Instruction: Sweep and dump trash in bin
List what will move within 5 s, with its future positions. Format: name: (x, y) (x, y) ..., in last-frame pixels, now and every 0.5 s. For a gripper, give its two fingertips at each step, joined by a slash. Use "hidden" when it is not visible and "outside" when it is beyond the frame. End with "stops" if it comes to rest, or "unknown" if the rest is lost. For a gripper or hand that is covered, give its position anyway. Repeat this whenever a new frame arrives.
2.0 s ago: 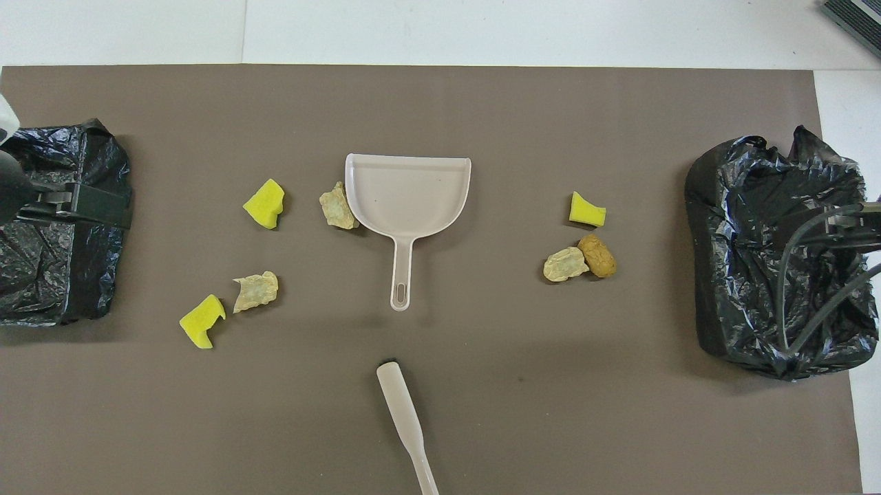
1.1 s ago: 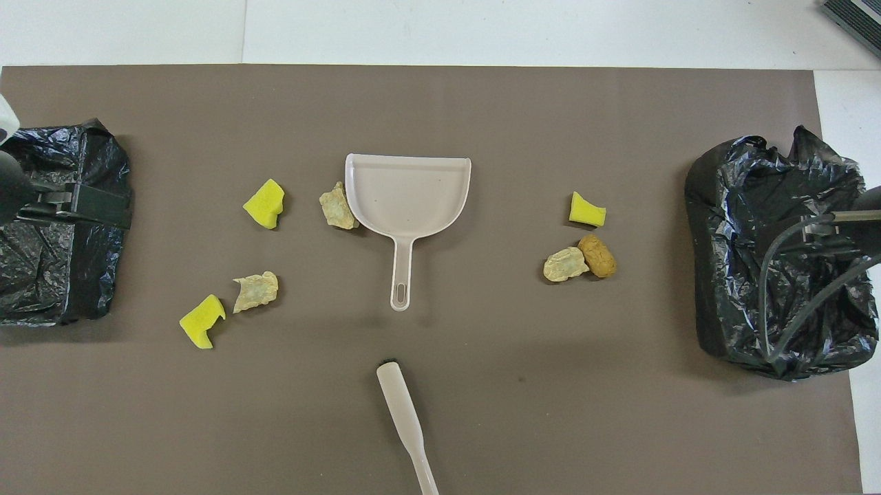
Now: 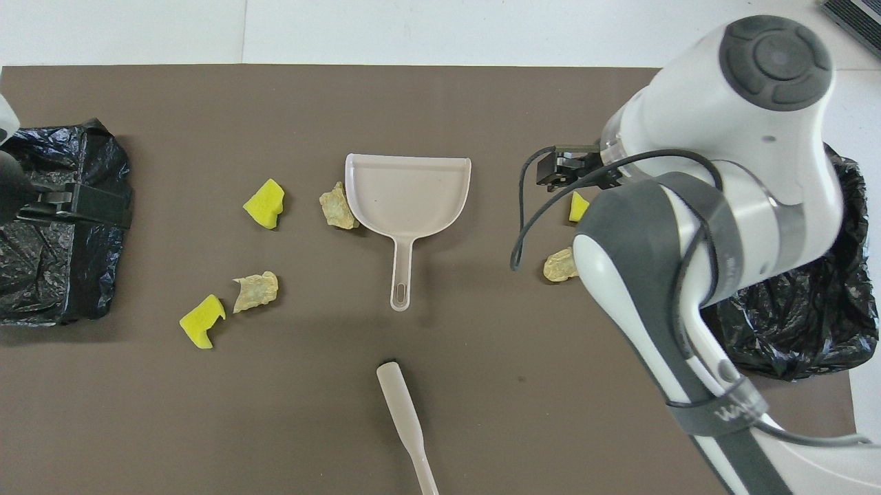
beige dustpan: (406, 212) (406, 212) (406, 212) (406, 212) (406, 212) (408, 211) (418, 206) (439, 191) (480, 163) (487, 184) (472, 210)
robot's left gripper: (120, 219)/(43, 217) (121, 222)/(44, 219) (113, 225)/(36, 224) (131, 260)/(58, 259) (199, 315)/(133, 315) (249, 343)/(187, 348) (300, 362)/(240, 373) (381, 405)/(325, 420) (441, 451)/(390, 468) (438, 470)/(415, 479) (420, 462)/(407, 468)
robot's right gripper: (585, 186)/(522, 183) (471, 220)/(414, 215) (433, 230)/(381, 226) (428, 253)/(377, 247) (427, 269)/(385, 263) (417, 272)/(395, 269) (426, 264)/(409, 263) (501, 237)/(483, 241) (551, 217)/(537, 228) (569, 212)/(561, 228) (549, 215)/(546, 232)

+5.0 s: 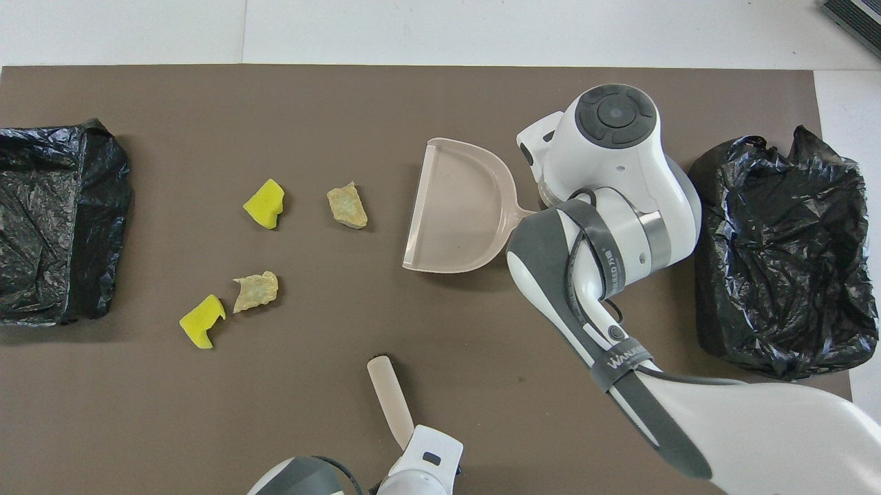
beige dustpan: (474, 209) (458, 219) (448, 230) (444, 243) stops
beige hand brush: (407, 436) (338, 376) (253, 356) (210, 352) (228, 330) (273, 286) (290, 272) (334, 279) (399, 301) (287, 234) (241, 217)
yellow sponge chunk: (264, 203) (264, 203) (264, 203) (264, 203) (264, 203) (269, 195) (282, 177) (290, 172) stops
notched yellow sponge piece: (202, 320) (202, 320) hidden hidden hidden (282, 257) (304, 246) (355, 252) (433, 275) (410, 279) (410, 279)
pale food scrap: (347, 205) (347, 205) (347, 205) (347, 205) (347, 205) (347, 205) (347, 205) (360, 207) (392, 213) (378, 220) (377, 223)
pale ridged food scrap: (256, 290) (256, 290) (256, 290) (256, 290) (273, 277) (308, 252) (330, 245) (376, 244) (442, 246) stops
robot's left gripper: (424, 465)/(410, 471) (360, 390)/(348, 401) (258, 355)/(248, 368) (231, 366)/(219, 378) (277, 341)/(264, 349) (291, 301)/(278, 304) (326, 301)/(312, 301) (407, 333)/(393, 333) (383, 326)/(368, 326) (286, 259)/(271, 260) (245, 239)/(231, 239)
robot's right gripper: (552, 214)/(548, 232) (535, 220)/(532, 237) (522, 228)/(519, 245) (519, 243)/(517, 260) stops

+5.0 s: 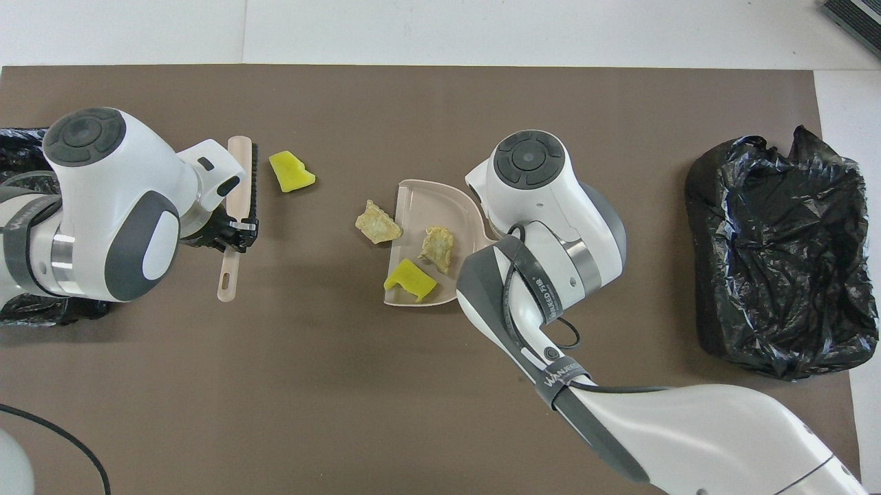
beige dustpan: (445, 243) (445, 243) (445, 243) (445, 243) (447, 233) (491, 189) (592, 157) (696, 171) (836, 229) (849, 253) (859, 241)
beige hand brush: (235, 216) (304, 231) (372, 277) (372, 282) (334, 269) (303, 259) (304, 264) (321, 282) (376, 370) (390, 391) (391, 393)
yellow sponge chunk: (290, 172) (341, 196) (405, 231) (417, 243) (417, 232) (460, 186) (558, 152) (658, 166) (800, 224) (770, 282) (760, 287)
notched yellow sponge piece: (410, 279) (410, 279) (430, 278) (436, 277) (438, 266) (480, 225) (577, 196) (682, 211) (832, 266) (814, 283) (803, 274)
pale food scrap: (377, 223) (381, 225) (433, 234) (449, 236) (454, 226) (503, 185) (607, 156) (711, 169) (850, 221) (760, 239) (739, 241)
pale ridged food scrap: (438, 246) (438, 246) (462, 250) (469, 252) (472, 245) (518, 209) (620, 183) (725, 199) (864, 249) (815, 242) (817, 225)
robot's left gripper: (242, 239)/(227, 239) (303, 254)/(290, 252) (384, 316)/(371, 313) (362, 303)/(348, 303) (329, 289)/(315, 291) (312, 282)/(298, 285) (321, 296)/(307, 299) (382, 369)/(368, 370) (404, 425)/(390, 427) (408, 410)/(376, 417) (358, 323)/(304, 338)
robot's right gripper: (518, 242)/(516, 258) (518, 242)/(516, 259) (518, 242)/(516, 259) (518, 242)/(516, 259) (520, 240)/(516, 257) (582, 204)/(575, 222) (735, 192)/(728, 210) outside outside outside outside

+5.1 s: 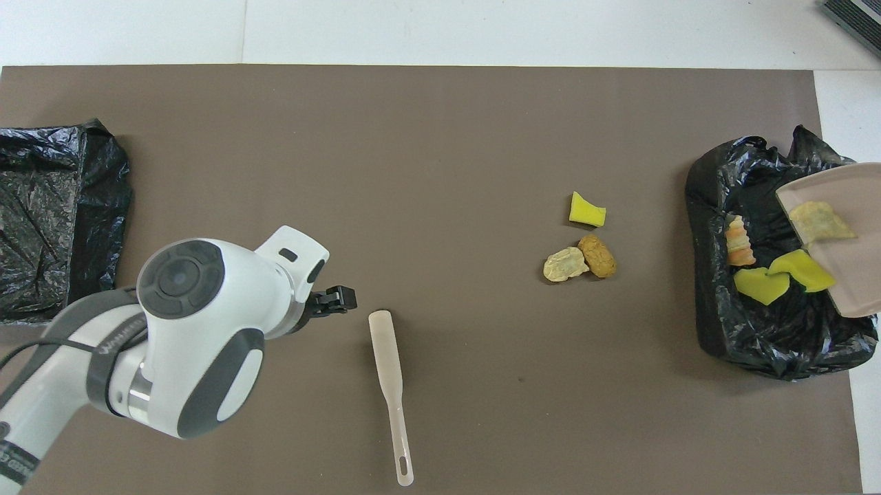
beige dustpan: (862, 237) (859, 231) (865, 231) (864, 212) (743, 162) (560, 143) (490, 155) (435, 169) (398, 180) stops
pale ridged food scrap: (820, 221) (788, 231) (784, 239) stops
robot's left gripper: (340, 305)/(285, 319) (256, 242)/(197, 249) (163, 229)/(94, 228) stops
robot's right gripper: outside outside outside outside (869, 192)/(854, 215) (638, 213)/(618, 227) (463, 209)/(444, 212) (411, 239)/(393, 240) (409, 241)/(391, 241) (426, 234)/(387, 235) (456, 244)/(399, 245)

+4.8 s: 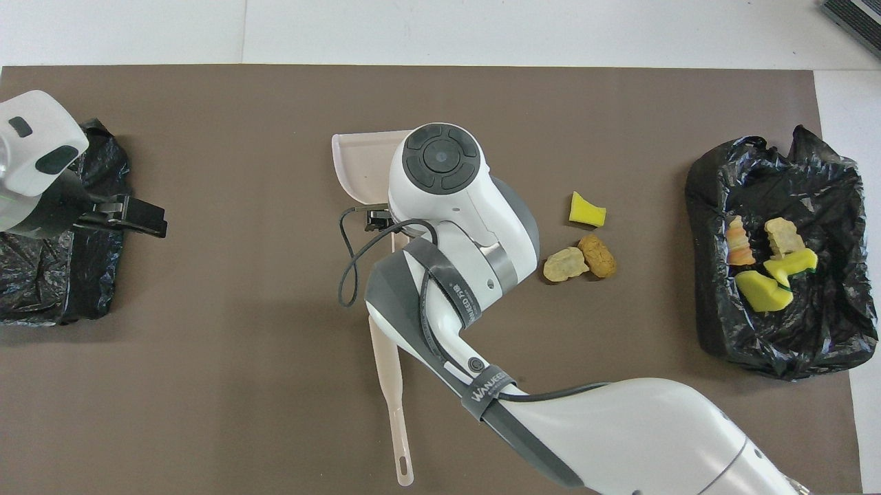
beige dustpan: (396, 183) (396, 183) (396, 183) (396, 183) (396, 183) (396, 183) (396, 183) (396, 181) (396, 179) (395, 176) (359, 163)
beige hand brush: (391, 393) (391, 393) (391, 393) (391, 393) (399, 394) (404, 394) (460, 367) (518, 339) (568, 315) (619, 291) (583, 297)
small yellow sponge wedge: (586, 210) (586, 210) (586, 210) (586, 210) (586, 210) (586, 210) (586, 210) (583, 210) (578, 210) (573, 210) (549, 207)
pale oval food scrap: (564, 264) (564, 264) (564, 264) (564, 264) (564, 264) (564, 264) (564, 264) (562, 264) (559, 264) (556, 264) (522, 265)
brown nugget: (596, 256) (596, 256) (596, 256) (596, 256) (596, 256) (596, 256) (596, 256) (594, 256) (591, 256) (588, 256) (554, 262)
robot's left gripper: (157, 228)/(88, 226) (157, 228)/(88, 226) (158, 228)/(89, 226) (147, 222)/(76, 221) (146, 222)/(76, 221) (193, 217)/(128, 212) (272, 211)/(216, 204) (381, 221)/(328, 219) (435, 243)/(386, 244) (405, 227)/(388, 228) (316, 207)/(298, 208)
robot's right gripper: (447, 227)/(393, 227) (447, 319)/(387, 325) (436, 421)/(381, 432) (437, 422)/(384, 430) (419, 426)/(402, 428) (419, 423)/(405, 425) (461, 403)/(445, 404) (594, 340)/(577, 340) (682, 296)/(667, 299) (641, 314)/(627, 316) (570, 332)/(557, 332)

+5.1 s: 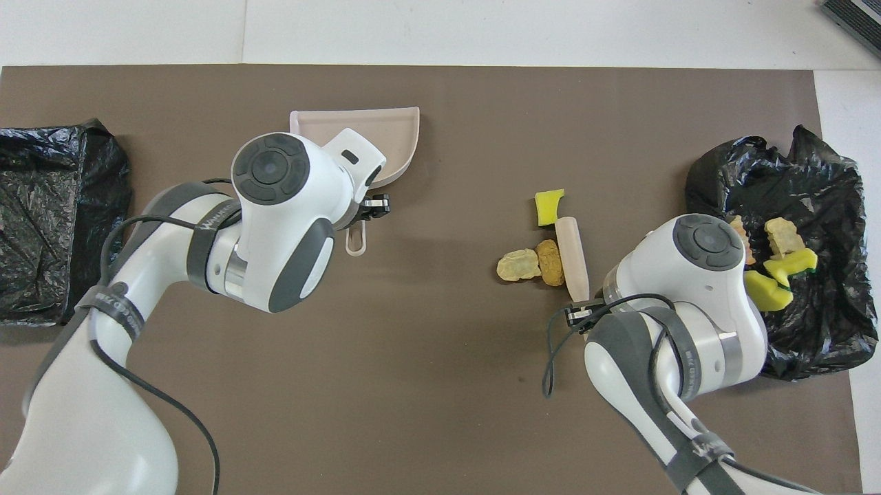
beige dustpan: (355, 162) (284, 175) (299, 198) (336, 249) (349, 264) (367, 274) (389, 280) (402, 282) (405, 280) (389, 270) (307, 220)
beige hand brush: (580, 298) (572, 277) (630, 243) (617, 235) (594, 271) (560, 301) (490, 313) (445, 307) (460, 307) (497, 316) (478, 341)
small yellow sponge wedge: (548, 206) (549, 194) (555, 190) (554, 192) (537, 220) (512, 239) (450, 247) (420, 238) (424, 238) (410, 230) (321, 179)
pale oval food scrap: (519, 265) (490, 261) (490, 261) (490, 261) (490, 261) (486, 268) (432, 268) (406, 260) (406, 257) (392, 248) (303, 198)
brown nugget: (551, 263) (523, 265) (523, 265) (523, 265) (523, 265) (522, 274) (461, 287) (430, 287) (429, 289) (416, 281) (325, 234)
robot's left gripper: (288, 210)/(269, 210) (241, 234)/(225, 225) (221, 240)/(213, 223) (258, 265)/(257, 248) (270, 283)/(268, 266) (287, 292)/(285, 275) (313, 302)/(310, 284) (328, 303)/(326, 285) (328, 296)/(327, 279) (306, 278)/(305, 261) (207, 240)/(207, 221)
robot's right gripper: (562, 333)/(548, 333) (609, 297)/(594, 299) (663, 239)/(650, 248) (640, 245)/(628, 253) (614, 296)/(601, 302) (585, 324)/(571, 328) (507, 345)/(493, 346) (448, 348)/(434, 347) (508, 347)/(491, 347) (511, 378)/(495, 379) (487, 382)/(471, 382)

